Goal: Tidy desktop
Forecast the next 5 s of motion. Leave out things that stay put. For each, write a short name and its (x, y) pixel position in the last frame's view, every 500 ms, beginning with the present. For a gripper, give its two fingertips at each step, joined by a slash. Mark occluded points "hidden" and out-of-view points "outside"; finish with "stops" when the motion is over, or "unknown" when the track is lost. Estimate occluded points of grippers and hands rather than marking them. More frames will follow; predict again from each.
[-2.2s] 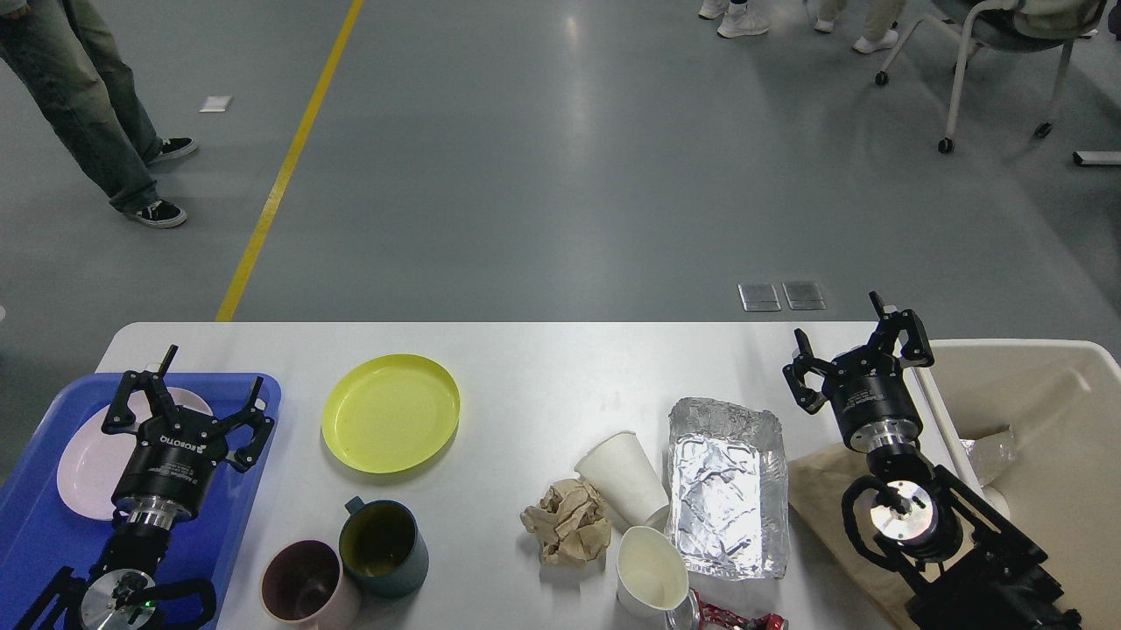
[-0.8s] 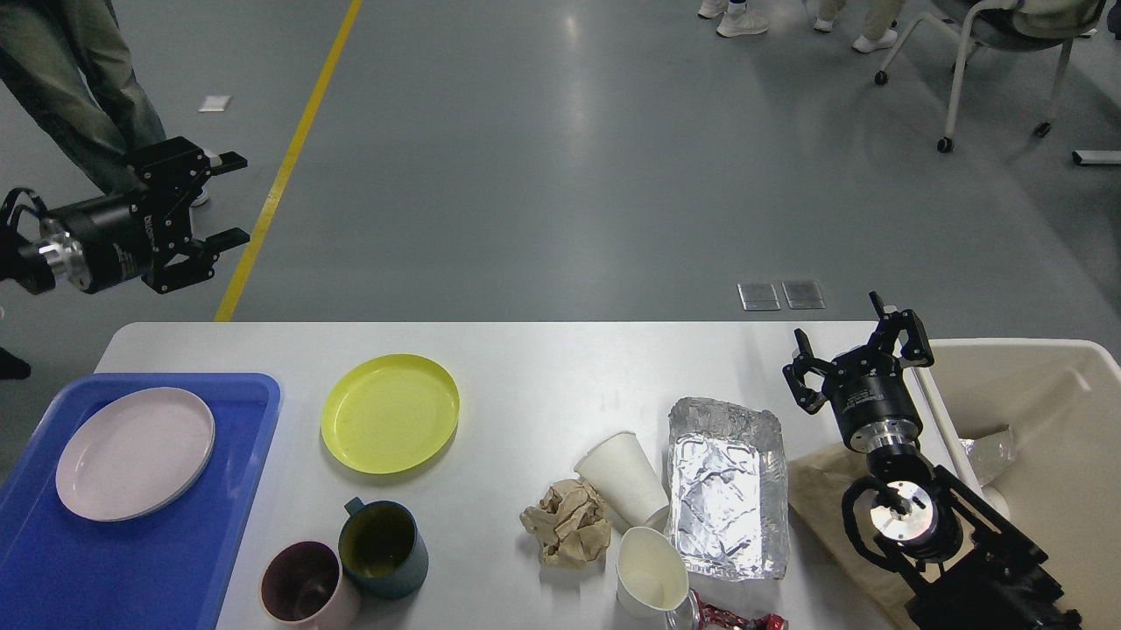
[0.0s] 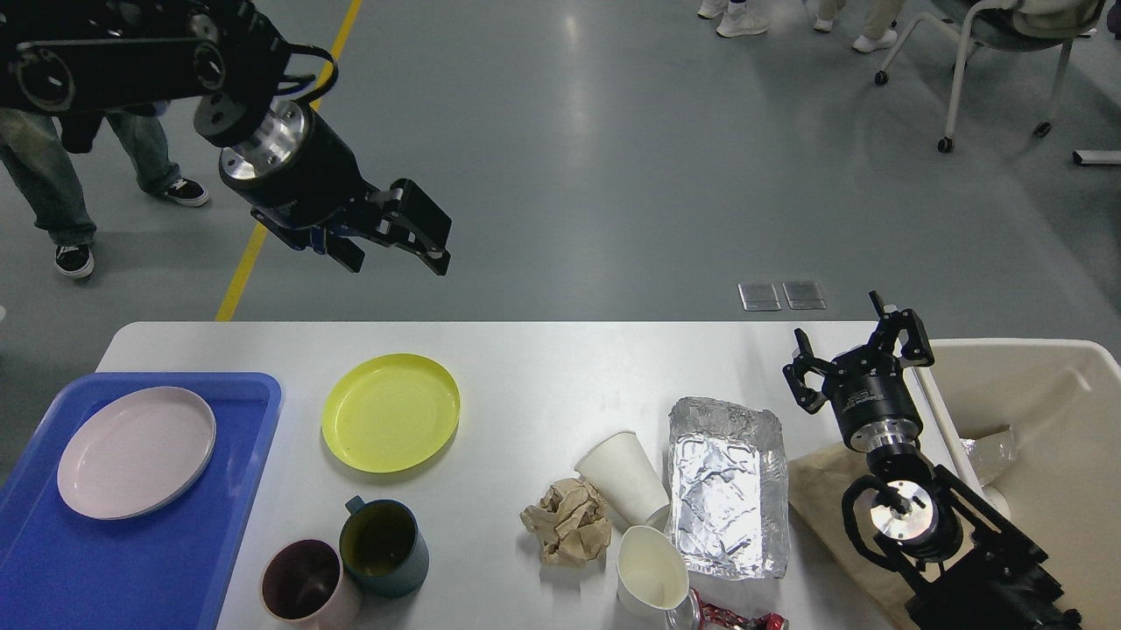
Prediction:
pink mug: (310, 588) (310, 588) (310, 588) (310, 588) (310, 588) (310, 588) (310, 588) (312, 587) (295, 589) (256, 501) (230, 415)
robot's left gripper: (453, 266)/(374, 262) (376, 309)/(271, 317) (357, 336)/(249, 356) (337, 433)/(247, 461) (286, 554)/(205, 584) (315, 568)/(242, 599) (314, 559)/(263, 580) (298, 593)/(283, 600) (276, 600)/(276, 600) (203, 513)/(203, 513) (198, 397)/(198, 397)

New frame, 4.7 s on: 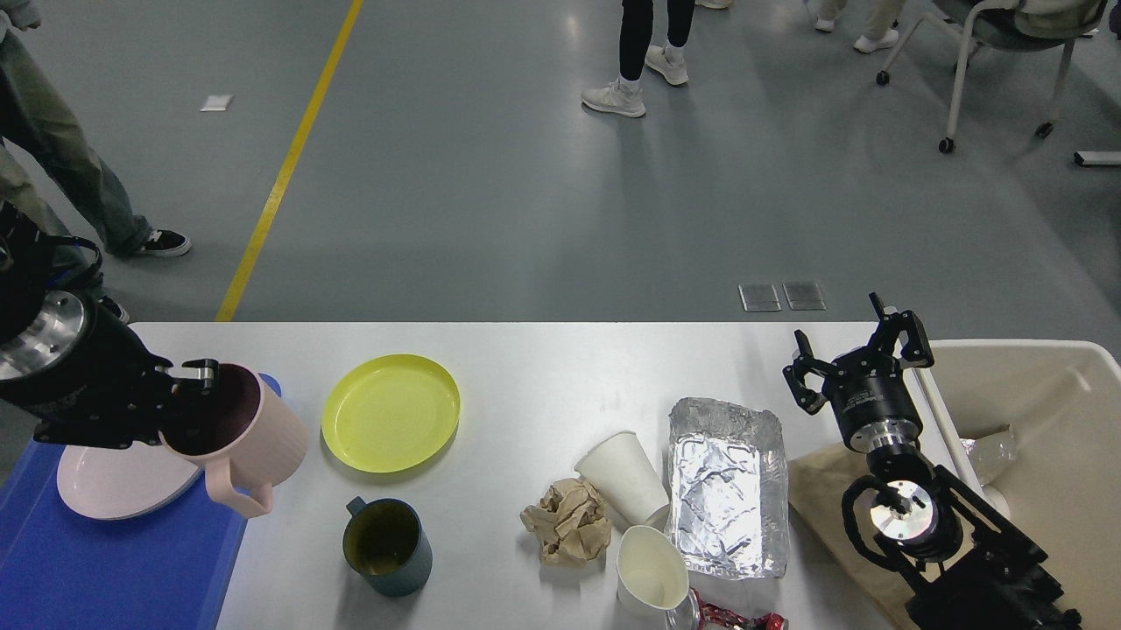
pink mug: (236, 434) (225, 402) (65, 459) (5, 561) (0, 593) (10, 585) stops
robot's left gripper: (204, 437)/(204, 437) (196, 401)/(196, 401) (3, 474)/(3, 474) outside outside outside outside (35, 393)/outside (329, 301)/(221, 306) (351, 357)/(244, 371) (373, 469)/(286, 493)

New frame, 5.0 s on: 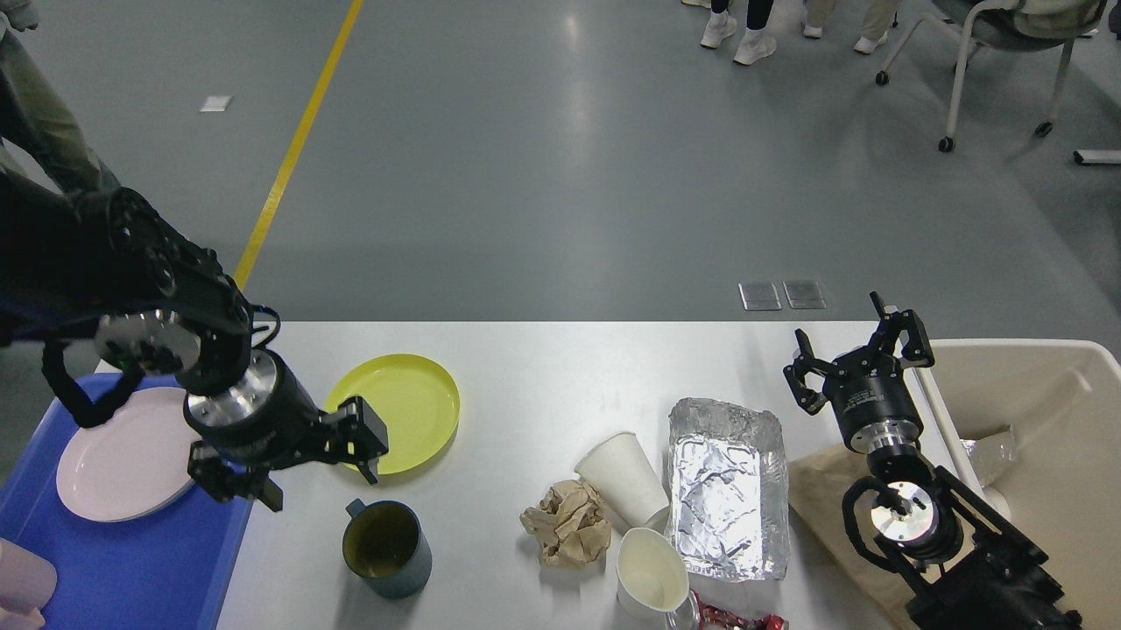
dark teal mug: (387, 546) (387, 546) (387, 546) (391, 545) (394, 545) (385, 522) (357, 453) (320, 400) (197, 423) (112, 514) (106, 553)
robot's left gripper: (374, 473)/(288, 497) (395, 534)/(320, 554) (382, 546)/(324, 562) (378, 552)/(358, 559) (372, 559)/(367, 560) (362, 556)/(362, 556) (324, 485)/(324, 485) (303, 410)/(303, 410) (141, 436)/(141, 436) (59, 545)/(59, 545) (73, 577)/(73, 577)

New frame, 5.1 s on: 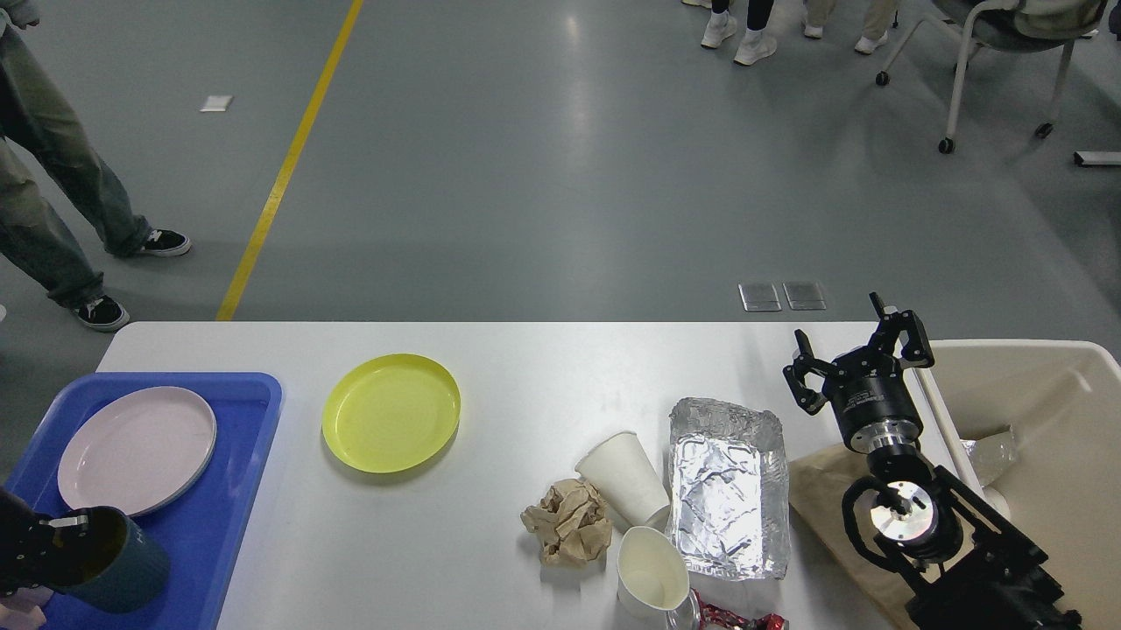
robot's left gripper: (73, 576)/(73, 576) (98, 559)/(40, 586) (107, 557)/(18, 597) (85, 521)/outside (186, 338)/(84, 363) (302, 297)/(194, 322) (317, 342)/(219, 372) (342, 387)/(277, 430) (349, 424)/(305, 478) (351, 423)/(319, 470) (361, 450)/(346, 472)

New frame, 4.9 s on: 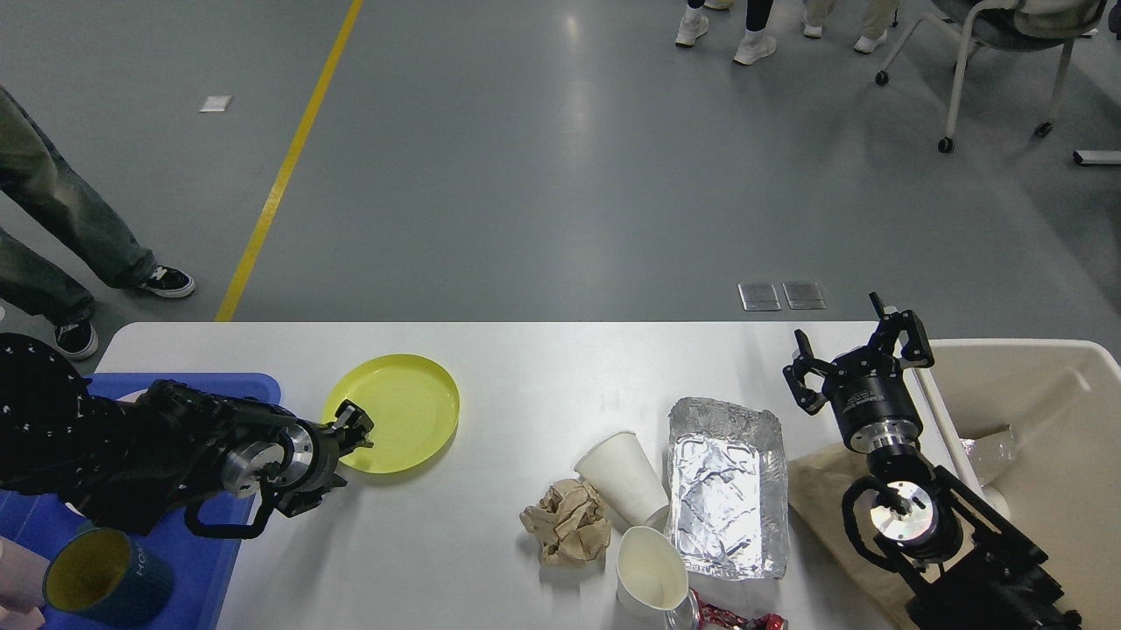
yellow plate: (391, 413) (391, 413) (391, 413) (391, 415) (394, 420) (366, 371) (337, 339) (156, 322) (93, 400) (119, 433) (132, 438)
robot's left gripper: (358, 445)/(339, 472) (362, 454)/(349, 472) (357, 458)/(347, 472) (345, 469)/(344, 472) (348, 471)/(348, 471) (294, 411)/(294, 411) (250, 375)/(250, 375) (68, 375)/(68, 375) (3, 464)/(3, 464) (45, 491)/(45, 491) (65, 487)/(59, 493)

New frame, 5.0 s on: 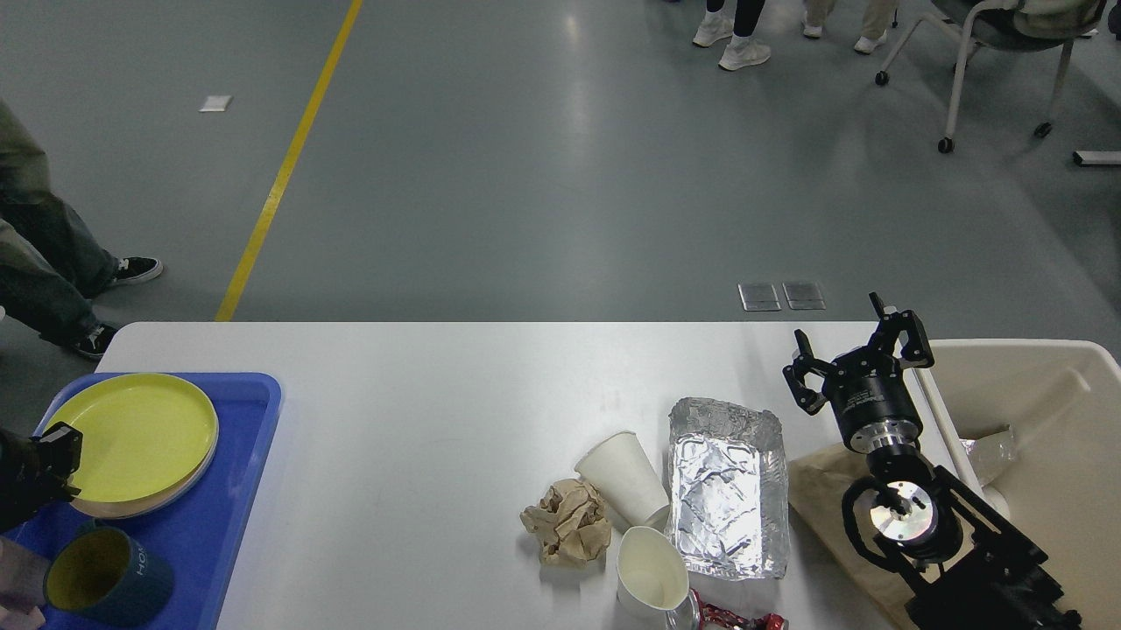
robot's left gripper: (64, 488)/(60, 492) (71, 448)/(18, 509) (54, 286)/(18, 355) (149, 167)/(203, 230) (174, 219)/(253, 251) (181, 311)/(262, 336) (157, 322)/(242, 340) (178, 325)/(260, 345) (182, 325)/(265, 341) (196, 322)/(277, 340) (193, 321)/(275, 338)

